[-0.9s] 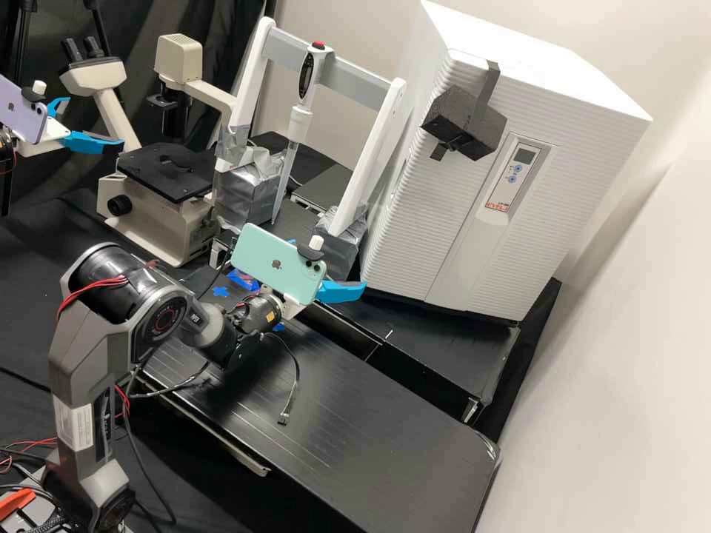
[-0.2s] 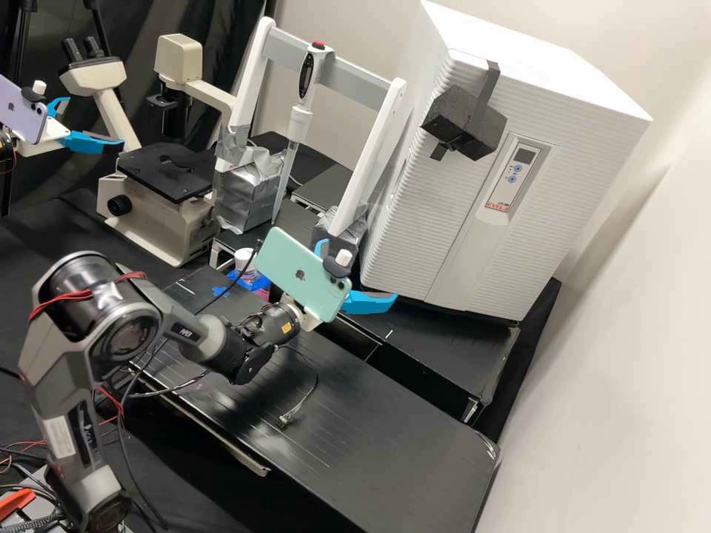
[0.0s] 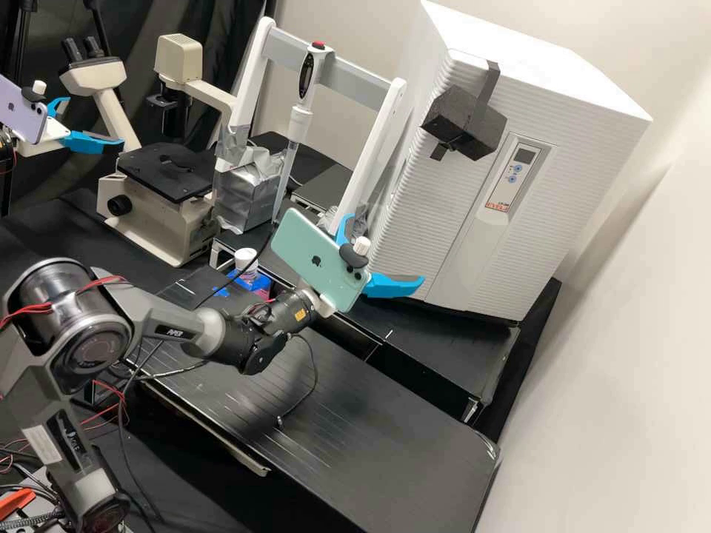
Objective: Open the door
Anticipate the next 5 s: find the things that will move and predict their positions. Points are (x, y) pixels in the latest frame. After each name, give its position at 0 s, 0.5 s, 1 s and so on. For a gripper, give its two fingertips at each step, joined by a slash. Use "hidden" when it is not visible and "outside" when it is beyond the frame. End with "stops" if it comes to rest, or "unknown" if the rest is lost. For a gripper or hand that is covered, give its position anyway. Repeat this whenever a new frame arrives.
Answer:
white incubator door: (497, 192) (497, 192) (497, 192) (497, 192) (497, 192) (497, 192) (497, 192) (497, 192) (497, 192) (497, 193) (508, 205)
right gripper: (354, 214)/(424, 278) (364, 179)/(437, 240) (374, 171)/(446, 231) (384, 163)/(454, 221) (395, 165)/(464, 226) (403, 171)/(463, 224) (406, 170)/(456, 212) (408, 170)/(449, 203) (410, 173)/(443, 197) (413, 177)/(438, 193) (431, 203)/(451, 220)

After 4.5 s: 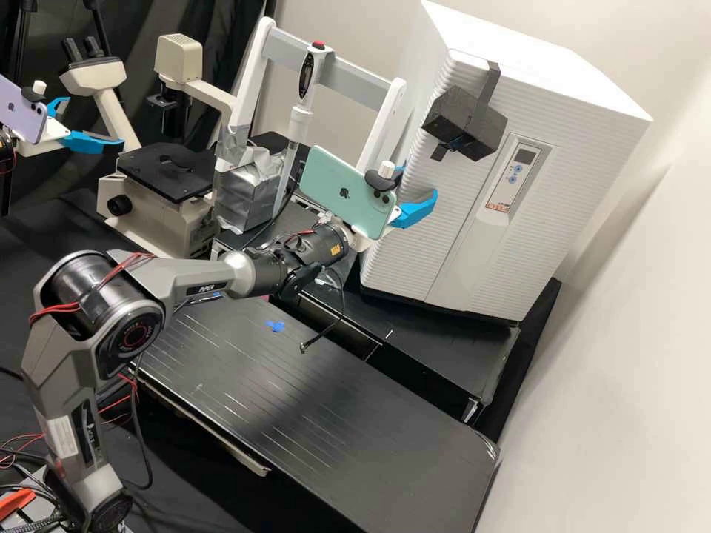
white incubator door: (497, 192) (508, 204) (519, 216) (529, 226) (536, 232) (549, 245) (552, 248) stops
right gripper: (412, 175)/(437, 191) (430, 202)/(450, 218) (447, 228)/(464, 246) (457, 261)/(469, 278) (427, 305)/(433, 316) (371, 281)/(387, 301) (343, 275)/(372, 308) (322, 269)/(365, 317) (314, 265)/(368, 327) (311, 264)/(370, 332) (308, 263)/(371, 337)

